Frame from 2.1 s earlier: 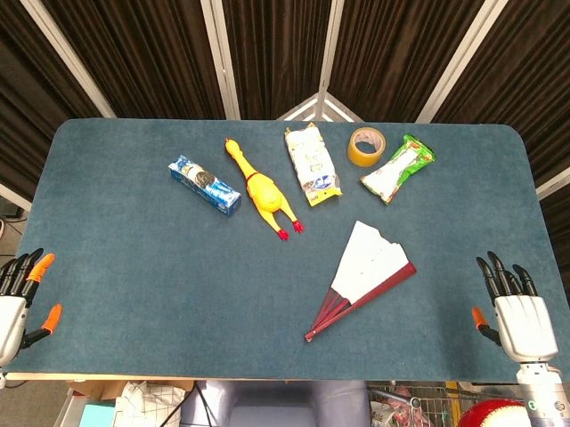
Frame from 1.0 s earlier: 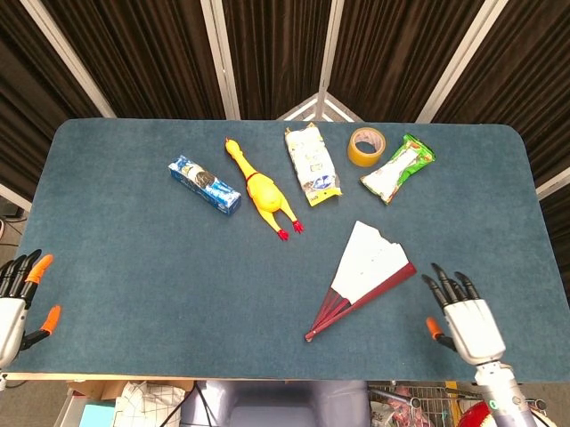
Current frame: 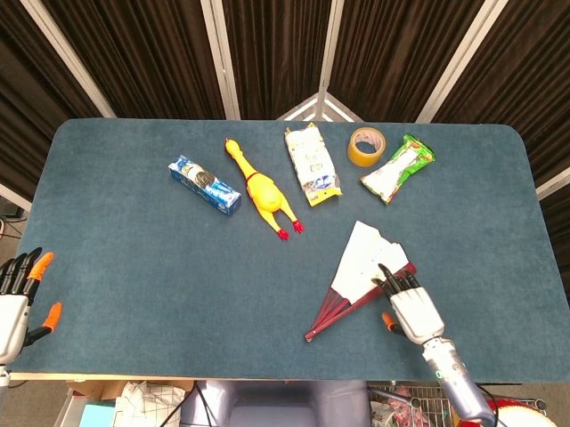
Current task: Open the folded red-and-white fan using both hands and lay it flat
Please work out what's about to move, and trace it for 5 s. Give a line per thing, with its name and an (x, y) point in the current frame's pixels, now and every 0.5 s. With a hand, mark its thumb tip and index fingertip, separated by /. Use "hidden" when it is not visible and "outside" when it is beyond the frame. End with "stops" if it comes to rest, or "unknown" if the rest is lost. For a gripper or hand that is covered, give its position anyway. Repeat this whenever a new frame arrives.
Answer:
red-and-white folding fan: (364, 272) (364, 272) (364, 272) (363, 272) (360, 272) (360, 273) (366, 271) (370, 266) (376, 256) (380, 257) (372, 234)
right robot hand: (384, 313)/(372, 279) (373, 310)/(362, 283) (375, 308)/(366, 284) (371, 308)/(364, 287) (363, 304)/(359, 289) (366, 300)/(363, 289) (372, 294)/(369, 283) (373, 288)/(371, 278) (375, 278)/(373, 267) (374, 262)/(374, 254) (368, 232)/(369, 224)

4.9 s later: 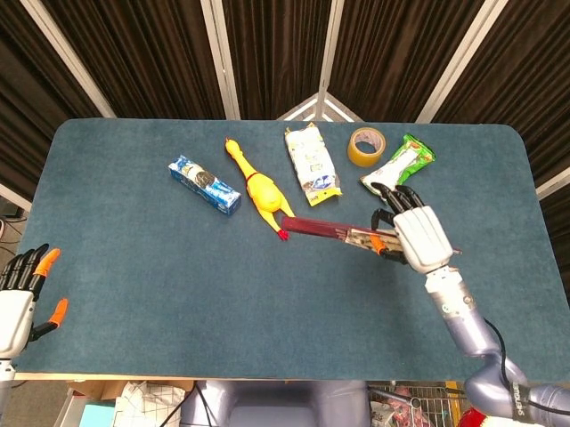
red-and-white folding fan: (374, 239) (350, 230) (291, 241) (249, 239) (223, 248) (209, 259) (210, 261) (226, 244) (240, 228) (249, 221) (262, 216)
left robot hand: (66, 299)/(59, 249) (80, 294)/(72, 244) (103, 289)/(96, 238) (137, 289)/(132, 238) (162, 294)/(158, 243) (180, 294)/(179, 256) (194, 287)/(195, 266) (179, 273)/(176, 260) (155, 259)/(153, 250) (145, 253)/(147, 246) (142, 246)/(144, 238)
right robot hand: (372, 236)/(373, 228) (343, 229)/(343, 221) (284, 239)/(283, 230) (244, 233)/(241, 225) (222, 239)/(220, 231) (209, 250)/(208, 242) (213, 252)/(212, 244) (244, 230)/(243, 222) (278, 211)/(278, 203) (303, 204)/(303, 196) (330, 200)/(331, 192)

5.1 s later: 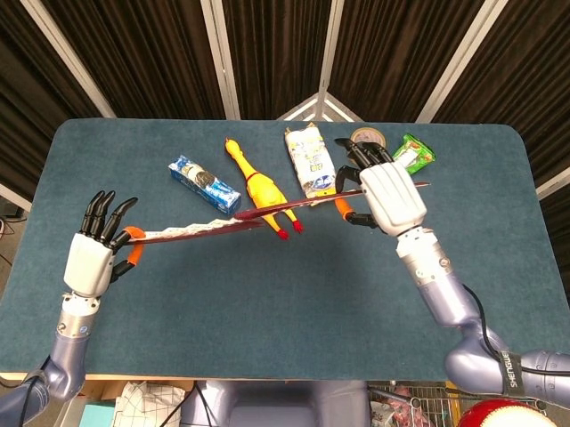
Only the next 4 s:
red-and-white folding fan: (265, 215) (283, 212) (311, 218) (325, 224) (350, 231) (369, 234) (360, 248) (356, 254) (354, 259)
left robot hand: (141, 244)/(143, 236) (142, 232)/(146, 224) (144, 226)/(150, 217) (140, 227)/(147, 203) (125, 236)/(122, 201) (108, 262)/(101, 221) (101, 264)/(93, 222) (100, 264)/(92, 222) (91, 268)/(84, 226)
right robot hand: (338, 199)/(338, 191) (357, 199)/(357, 192) (372, 205)/(374, 197) (390, 215)/(389, 208) (415, 231)/(406, 189) (436, 235)/(426, 187) (423, 244)/(416, 191) (435, 240)/(427, 190) (451, 259)/(449, 209)

